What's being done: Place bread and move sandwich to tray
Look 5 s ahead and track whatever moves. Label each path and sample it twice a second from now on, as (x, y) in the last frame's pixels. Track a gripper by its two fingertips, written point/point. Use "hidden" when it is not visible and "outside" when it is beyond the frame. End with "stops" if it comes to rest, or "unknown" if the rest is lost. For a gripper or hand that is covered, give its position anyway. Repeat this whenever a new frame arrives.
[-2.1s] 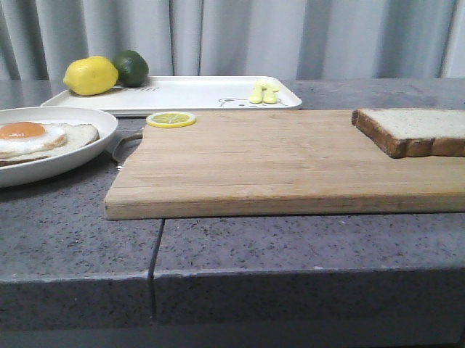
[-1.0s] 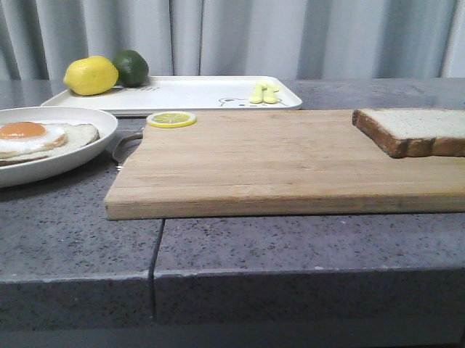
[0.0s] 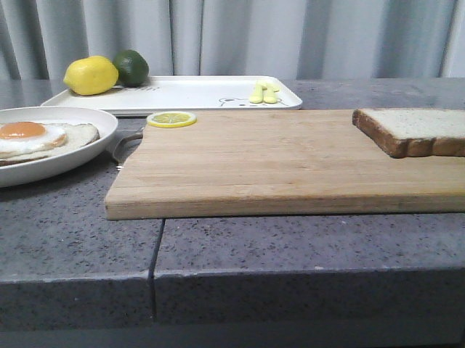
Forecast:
bread slice with brown crust: (420, 131) (420, 131) (420, 131) (420, 131) (420, 131) (413, 131) (418, 113) (361, 45) (225, 10) (112, 28) (31, 54)
robot's right gripper: outside outside outside outside outside outside outside outside outside outside (56, 23)/(69, 37)

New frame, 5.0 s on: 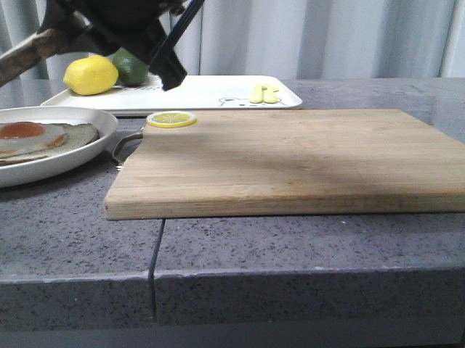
bread slice with brown crust: (31, 54) (26, 96) (33, 102) (40, 108) (45, 115) stops
robot's right gripper: (56, 23)/(69, 37) (57, 72)/(69, 84) (58, 78)/(86, 104) (61, 80)/(98, 108) (61, 81)/(112, 110) (86, 3)/(143, 40) outside outside outside stops

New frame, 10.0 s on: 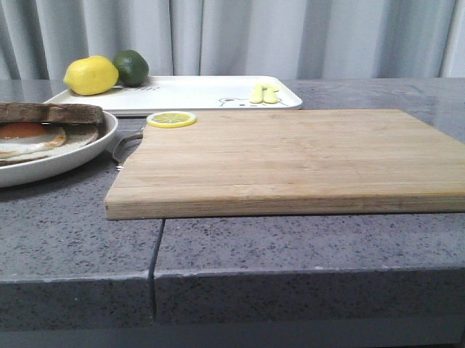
bread slice with brown crust: (44, 113) (45, 112) (46, 61) hidden hidden (135, 8) (156, 34) (161, 52) (169, 59) (177, 65) (178, 66)
round white plate: (35, 145) (37, 143) (42, 93) (50, 27) (83, 17) (130, 35) (151, 57) (157, 75) (165, 80) (173, 86) (174, 87)
fried egg: (23, 138) (25, 136) (29, 85) hidden hidden (135, 25) (155, 49) (161, 67) (169, 74) (175, 79) (176, 81)
pale bread slice: (38, 145) (40, 143) (42, 93) hidden hidden (132, 33) (151, 56) (158, 73) (166, 79) (173, 85) (174, 86)
robot's left gripper: outside outside outside outside outside (90, 13)/(91, 12) (119, 40)/(120, 40) (130, 55)/(130, 54) (141, 59)/(142, 58) (148, 67)/(149, 66) (148, 67)/(149, 67)

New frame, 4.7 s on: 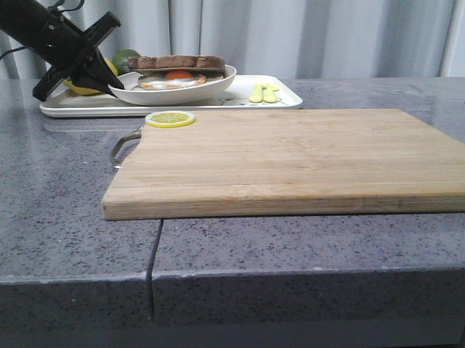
robot's left gripper: (148, 67)/(149, 66) (148, 67)/(149, 67) (147, 71)/(154, 62) (144, 65)/(153, 55) (112, 25)/(129, 10) outside outside stops

